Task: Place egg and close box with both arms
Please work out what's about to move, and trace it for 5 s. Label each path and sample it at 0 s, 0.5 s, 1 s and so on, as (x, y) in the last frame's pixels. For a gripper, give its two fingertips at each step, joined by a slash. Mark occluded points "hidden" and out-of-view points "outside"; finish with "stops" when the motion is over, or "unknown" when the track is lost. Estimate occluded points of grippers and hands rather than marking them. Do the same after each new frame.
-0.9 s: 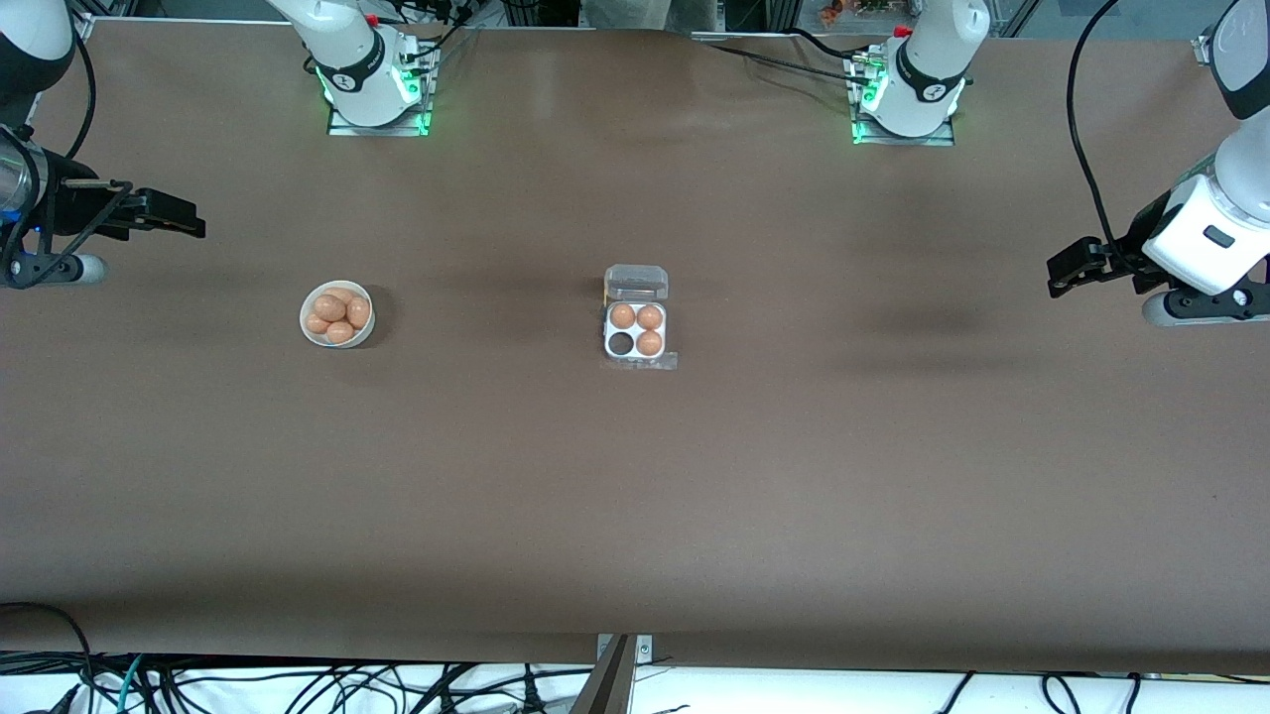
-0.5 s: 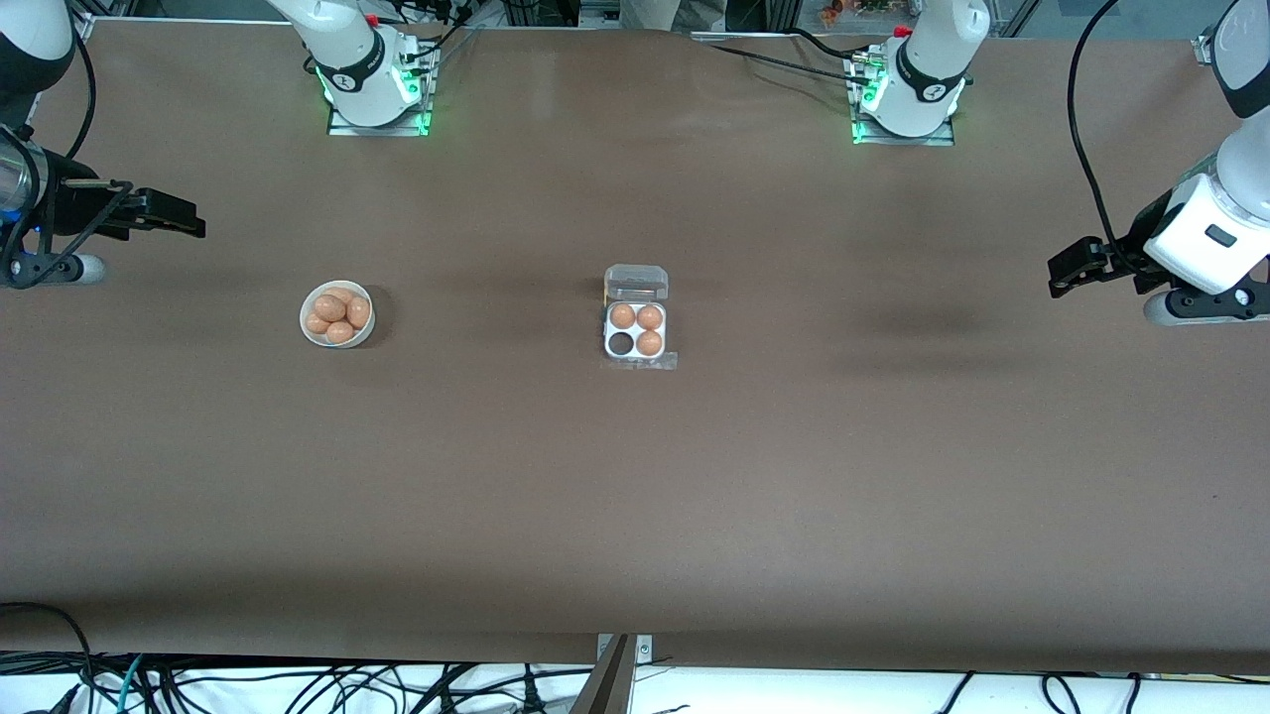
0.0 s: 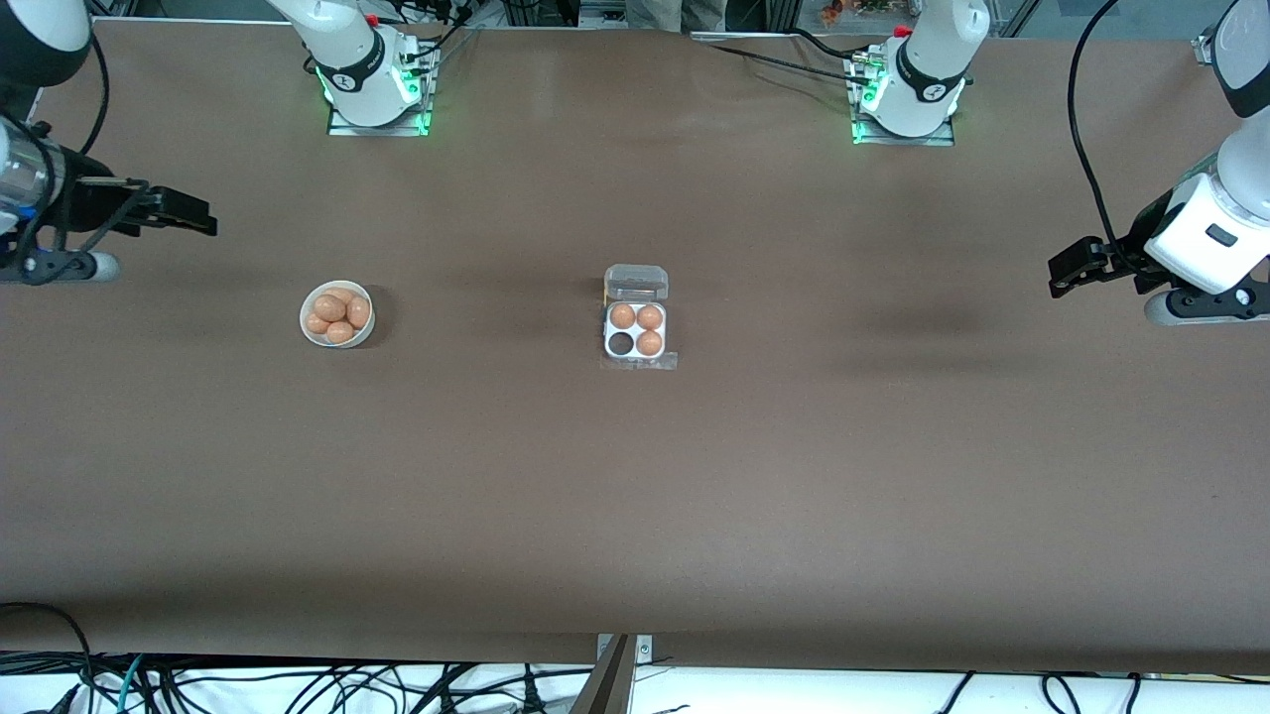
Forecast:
brown egg: (329, 307) (329, 307) (329, 307) (329, 307) (329, 307) (329, 307) (302, 299) (258, 285) (329, 292) (434, 304) (536, 320)
robot's right gripper: (142, 228)/(213, 228) (206, 247)/(269, 247) (260, 274)/(315, 275) (288, 300)/(339, 299) (300, 304)/(348, 302) (317, 304)/(342, 302) (316, 303)/(341, 301) (252, 278)/(283, 277) (222, 274)/(256, 275) (404, 293)/(436, 297) (531, 307)/(561, 312)

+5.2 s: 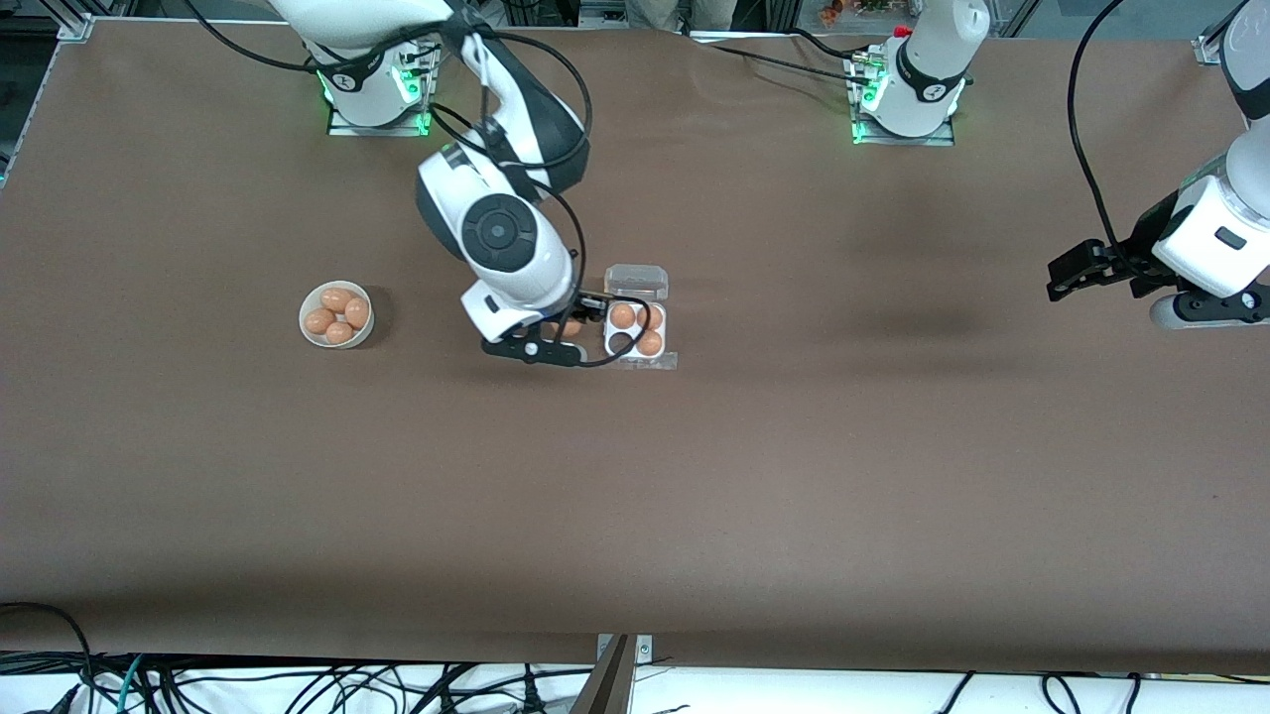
brown egg: (568, 325) (598, 335) (613, 339) stops
robot's left gripper: (1053, 293)/(1130, 289) (1053, 293)/(1130, 289) (1052, 294)/(1129, 290) (1048, 295)/(1124, 291) (944, 276)/(1013, 280) (809, 220)/(828, 219) (706, 207)/(707, 207) (661, 222)/(662, 222) (645, 262)/(645, 262) (667, 308)/(673, 307) (793, 364)/(849, 354)
robot's right gripper: (552, 313)/(581, 318) (589, 325)/(616, 329) (605, 328)/(630, 333) (597, 327)/(638, 335) (581, 330)/(632, 341) (459, 322)/(519, 328) (271, 259)/(336, 258) (156, 229)/(225, 228) (150, 223)/(221, 222) (160, 223)/(230, 222) (150, 221)/(219, 220)

